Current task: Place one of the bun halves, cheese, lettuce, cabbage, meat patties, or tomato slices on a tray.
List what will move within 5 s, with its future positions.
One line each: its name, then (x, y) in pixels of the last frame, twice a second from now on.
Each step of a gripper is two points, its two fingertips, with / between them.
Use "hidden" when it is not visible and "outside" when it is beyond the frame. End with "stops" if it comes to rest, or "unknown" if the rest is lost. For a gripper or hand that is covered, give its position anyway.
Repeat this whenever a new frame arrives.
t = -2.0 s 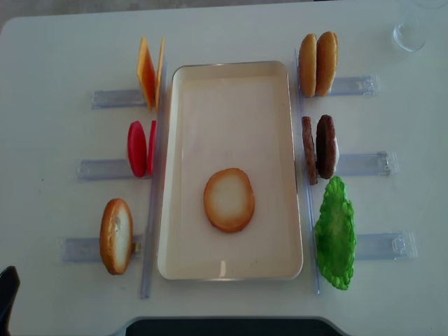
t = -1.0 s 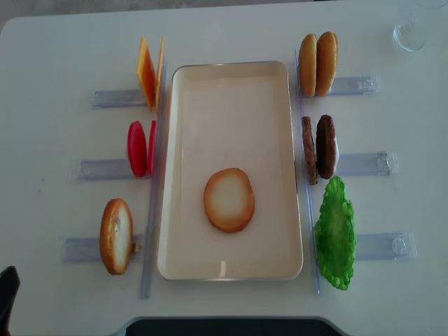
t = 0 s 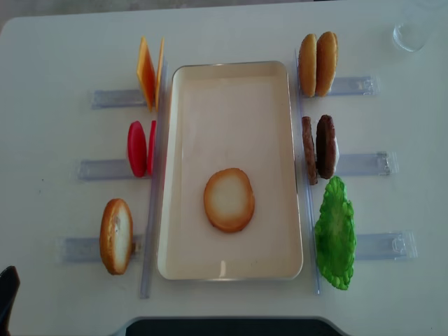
right gripper: outside outside outside (419, 155)/(445, 162) (365, 203)/(392, 215) (353, 208)/(370, 214) (345, 217)/(357, 221) (337, 226)/(348, 226) (330, 224)/(340, 224) stops

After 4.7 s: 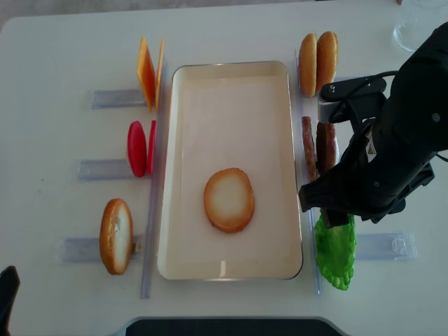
green lettuce leaf: (336, 225) (336, 223) (336, 221) (335, 217) (302, 187) (270, 156) (231, 151) (209, 174) (193, 182) (199, 178) (204, 179)
right gripper: (327, 226)/(336, 225) (332, 223)/(339, 221) (337, 219)/(343, 218) (340, 215)/(344, 214) (306, 182)/(310, 182) (271, 150)/(276, 151) (240, 143)/(244, 146) (214, 167)/(217, 170) (193, 172)/(195, 176) (201, 168)/(203, 172) (206, 168)/(208, 172)

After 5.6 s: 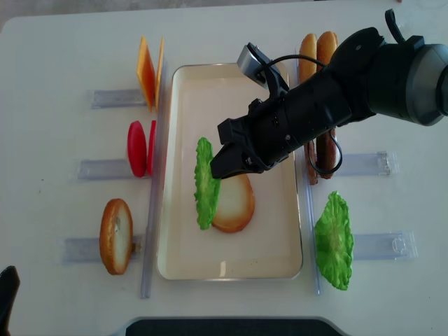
green lettuce leaf: (207, 183) (208, 185) (209, 195) (212, 190) (214, 190) (215, 191) (217, 192) (219, 192) (221, 193) (223, 194) (224, 196)
right gripper: (211, 171)/(214, 176) (213, 173)/(215, 178) (214, 182)/(217, 186) (219, 177)/(222, 181) (222, 176)/(225, 181) (225, 178)/(228, 183) (228, 179)/(232, 183) (232, 180)/(235, 184) (232, 181)/(241, 185) (230, 183)/(249, 186) (228, 182)/(254, 184)

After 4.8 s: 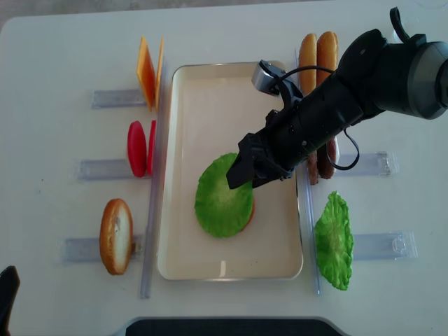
right gripper: (229, 185)/(254, 186) (226, 176)/(255, 178) (223, 167)/(256, 170) (223, 114)/(263, 118) (280, 67)/(329, 57) outside outside outside outside outside outside

